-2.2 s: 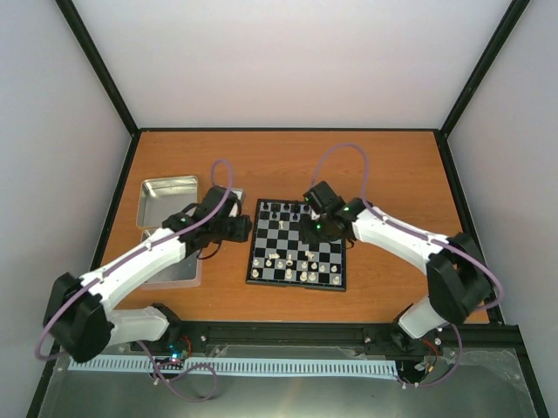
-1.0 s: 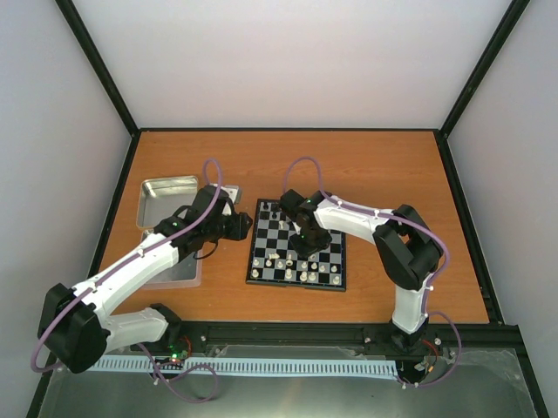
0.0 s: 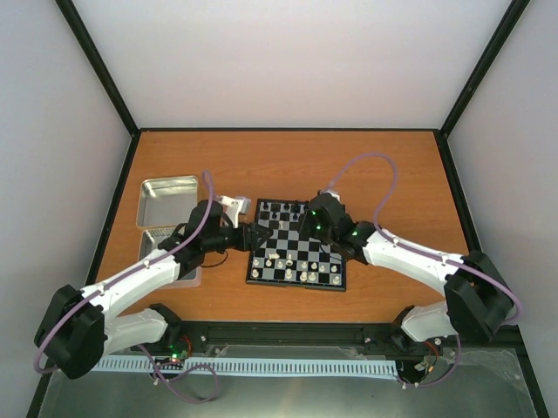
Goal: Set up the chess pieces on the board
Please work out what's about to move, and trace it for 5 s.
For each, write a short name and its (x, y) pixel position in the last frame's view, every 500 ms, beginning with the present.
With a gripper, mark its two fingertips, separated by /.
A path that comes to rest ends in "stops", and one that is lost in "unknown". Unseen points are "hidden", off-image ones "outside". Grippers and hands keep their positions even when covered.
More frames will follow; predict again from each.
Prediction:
white chess knight: hidden (289, 222) (282, 227) hidden hidden (292, 230) hidden hidden (308, 239) hidden hidden
left gripper: (273, 231)/(267, 238) (288, 232)/(282, 241) (285, 225)/(280, 232) (290, 226)/(286, 233) (292, 227)/(288, 234) (292, 232)/(293, 238) (299, 235)/(298, 243) (299, 238)/(299, 245) (288, 222)/(296, 237) (267, 213)/(267, 230) (246, 204)/(239, 223)
right gripper: (300, 233)/(303, 238) (290, 219)/(291, 225) (285, 219)/(287, 227) (285, 219)/(289, 226) (286, 219)/(290, 226) (292, 215)/(296, 225) (293, 231)/(296, 237) (295, 233)/(298, 239) (304, 233)/(307, 239) (312, 256)/(316, 260) (319, 279)/(325, 280)

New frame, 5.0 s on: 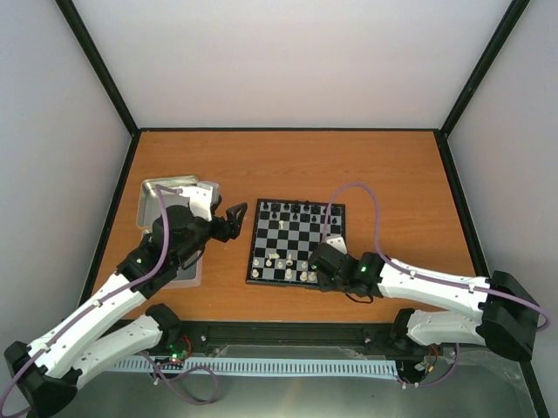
right gripper: (319, 279)/(325, 280) (318, 279)/(325, 281) (317, 279)/(324, 281) (314, 272)/(321, 274) (313, 261)/(320, 264) (330, 247)/(334, 255) (333, 238)/(336, 247) (316, 233)/(322, 240) (299, 229)/(307, 233) (284, 226)/(293, 228) (279, 226)/(287, 227)

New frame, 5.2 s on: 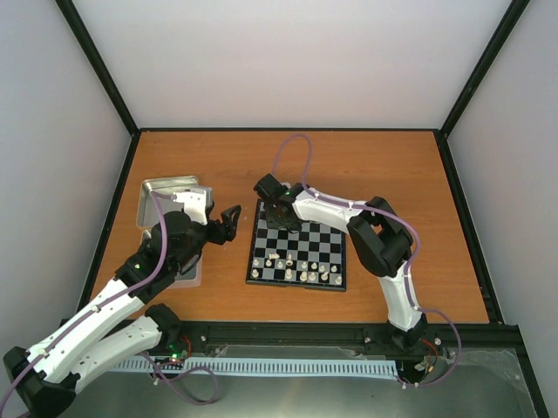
left gripper: (240, 206)/(235, 224) (243, 208)/(238, 225) (258, 220)/(252, 233) (273, 231)/(266, 243) (276, 232)/(267, 247) (276, 231)/(270, 240) (277, 229)/(273, 234) (278, 248)/(278, 249) (278, 269)/(283, 265) (283, 267)/(288, 264) (287, 265)/(292, 263)
right gripper: (276, 226)/(285, 226) (277, 227)/(283, 228) (277, 230)/(282, 233) (278, 230)/(281, 236) (276, 226)/(280, 232) (276, 225)/(279, 231) (275, 220)/(282, 228) (303, 220)/(309, 229) (332, 220)/(336, 232) (330, 224)/(334, 236) (327, 226)/(332, 239)

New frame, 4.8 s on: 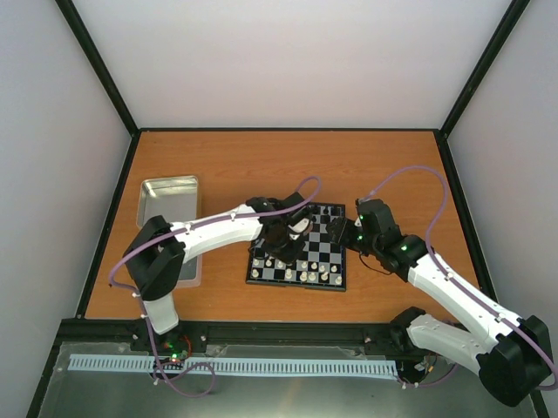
left gripper: (287, 264)/(292, 262) (287, 266)/(292, 265) (286, 262)/(291, 261) (285, 260)/(291, 259) (287, 264)/(292, 262) (288, 266)/(293, 264) (282, 258)/(286, 259) (264, 234)/(265, 241) (246, 210)/(244, 224) (234, 204)/(234, 220) (226, 201)/(229, 218)
right gripper: (327, 226)/(331, 239) (329, 226)/(332, 239) (329, 226)/(333, 239) (330, 226)/(333, 239) (331, 226)/(334, 239) (331, 226)/(335, 239) (325, 227)/(328, 238) (305, 227)/(310, 234) (286, 227)/(292, 230) (281, 231)/(287, 231) (278, 234)/(285, 233)

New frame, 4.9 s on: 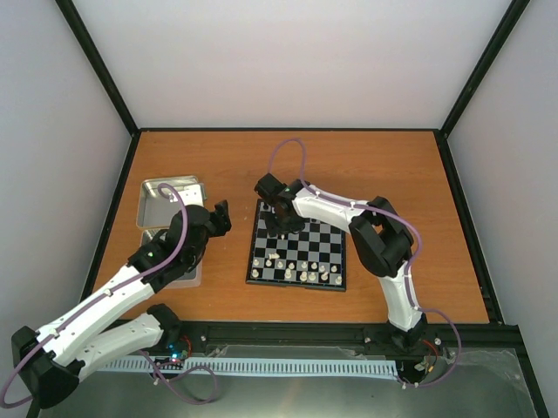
white chess bishop: (282, 235) (281, 236) (280, 229) (275, 223) (271, 219) hidden (276, 218) hidden hidden (281, 275) (281, 275)
left gripper: (225, 200)/(228, 218) (229, 202)/(231, 219) (254, 218)/(251, 232) (270, 225)/(263, 237) (273, 222)/(266, 234) (272, 217)/(268, 226) (274, 215)/(272, 222) (272, 248)/(275, 249) (271, 275)/(277, 272) (276, 275)/(282, 272) (277, 275)/(283, 272)
right gripper: (278, 234)/(285, 233) (277, 233)/(284, 233) (278, 225)/(282, 229) (275, 218)/(279, 225) (271, 215)/(275, 222) (269, 213)/(273, 220) (282, 205)/(287, 214) (310, 206)/(316, 216) (326, 211)/(331, 221) stops

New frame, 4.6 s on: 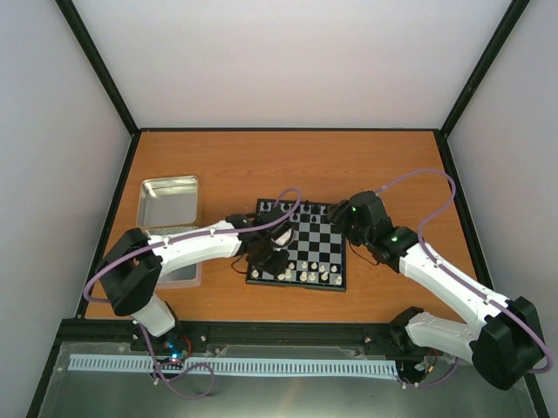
left gripper: (277, 275)/(283, 272) (277, 275)/(283, 272) (277, 275)/(283, 272) (276, 279)/(282, 275) (276, 278)/(282, 274) (275, 278)/(281, 274) (262, 259)/(266, 260) (250, 239)/(250, 245) (239, 221)/(236, 232) stops
right gripper: (328, 210)/(332, 220) (328, 211)/(332, 221) (329, 212)/(332, 221) (329, 212)/(332, 221) (329, 212)/(332, 221) (328, 212)/(332, 222) (308, 228)/(314, 234) (287, 245)/(295, 247) (269, 259)/(278, 258) stops

